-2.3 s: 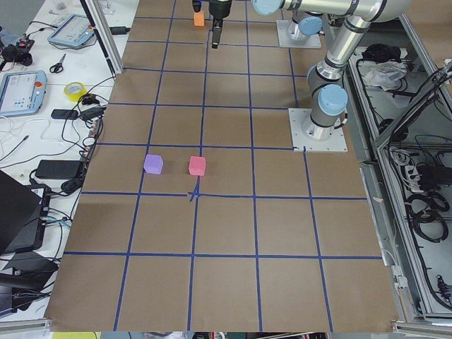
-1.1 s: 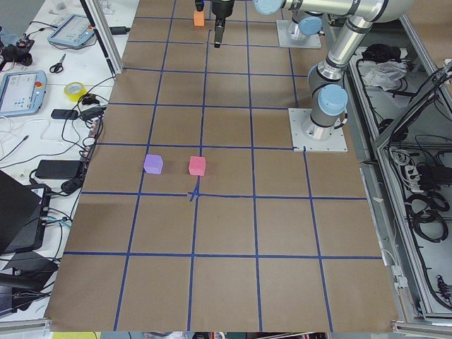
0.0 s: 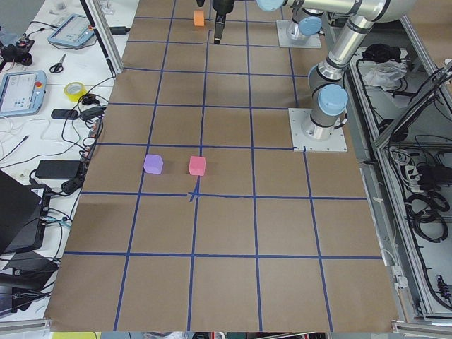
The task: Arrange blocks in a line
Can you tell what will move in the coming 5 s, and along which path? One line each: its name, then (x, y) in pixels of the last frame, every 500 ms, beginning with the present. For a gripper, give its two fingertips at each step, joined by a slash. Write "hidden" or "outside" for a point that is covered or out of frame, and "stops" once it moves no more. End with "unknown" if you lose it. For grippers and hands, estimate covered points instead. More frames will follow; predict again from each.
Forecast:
orange block: (199, 18) (199, 18) (199, 18) (199, 18) (199, 18) (199, 18) (199, 18) (199, 17) (196, 21) (193, 25) (190, 37)
robot's left gripper: (217, 44)/(218, 28) (218, 44)/(217, 28) (217, 45)/(217, 30) (217, 47)/(217, 32) (217, 46)/(218, 31) (215, 50)/(220, 38) (215, 52)/(221, 39) (216, 47)/(220, 32) stops
robot's right gripper: outside outside outside outside (196, 12)/(196, 3) (195, 19)/(195, 10) (197, 22)/(196, 13) (197, 23)/(197, 15) (197, 20)/(197, 14) (192, 21)/(192, 16) (187, 38)/(188, 32)

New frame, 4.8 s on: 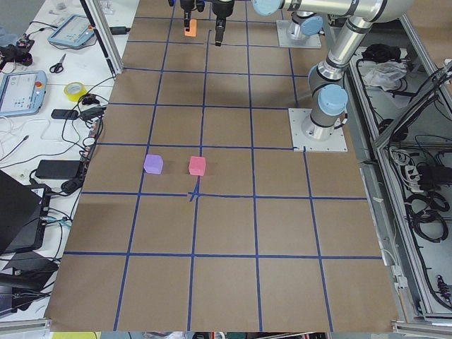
orange block: (191, 28) (189, 52) (189, 69) (191, 74) stops
robot's left gripper: (218, 46)/(219, 30) (218, 45)/(219, 29) (218, 44)/(220, 28) (219, 46)/(220, 31) (219, 51)/(221, 39) (219, 51)/(222, 39) (217, 51)/(221, 38) (208, 55)/(211, 41) (191, 62)/(192, 48) (185, 69)/(187, 55) (187, 73)/(188, 60)
robot's right gripper: (188, 30)/(189, 24) (185, 53)/(186, 47) (186, 75)/(188, 69) (188, 78)/(190, 72) (188, 78)/(191, 68) (188, 56)/(191, 46) (191, 28)/(193, 18) (206, 7)/outside (212, 3)/outside outside outside

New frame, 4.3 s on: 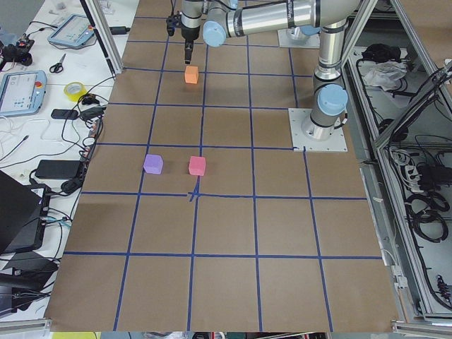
orange block: (191, 75) (192, 75) (192, 75) (198, 79) (208, 86) (215, 90) (219, 94) stops
robot's left gripper: (186, 65)/(188, 51) (186, 71)/(187, 58) (187, 77)/(189, 64) (185, 83)/(186, 72) (186, 78)/(186, 72) (177, 77)/(177, 77) (183, 83)/(183, 80) (202, 92)/(198, 81) (220, 96)/(213, 86) (223, 97)/(216, 88) (217, 98)/(213, 90)

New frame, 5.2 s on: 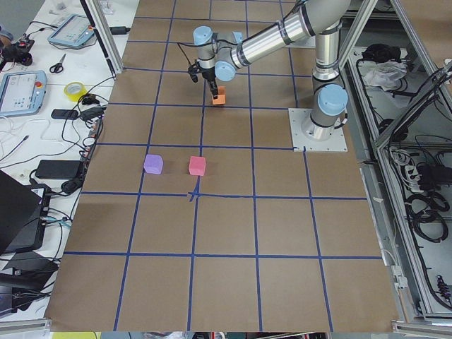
orange block: (219, 95) (205, 114) (187, 134) (168, 152) (171, 156) (175, 160) (178, 162) stops
robot's left gripper: (215, 98)/(213, 92) (205, 102)/(204, 95) (181, 139)/(184, 131) (159, 153)/(161, 145) (166, 158)/(166, 150) (169, 163)/(169, 155) (172, 165)/(172, 156) (174, 167)/(174, 159) (173, 169)/(173, 161) (172, 173)/(173, 156) (179, 150)/(181, 132)

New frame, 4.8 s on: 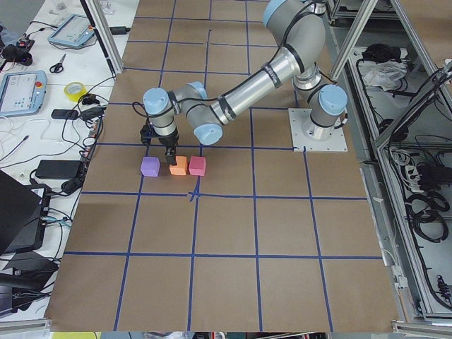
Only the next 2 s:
robot's left gripper: (174, 166)/(175, 149) (193, 101)/(193, 86) (215, 40)/(214, 26) (219, 36)/(218, 22) (216, 48)/(214, 33)

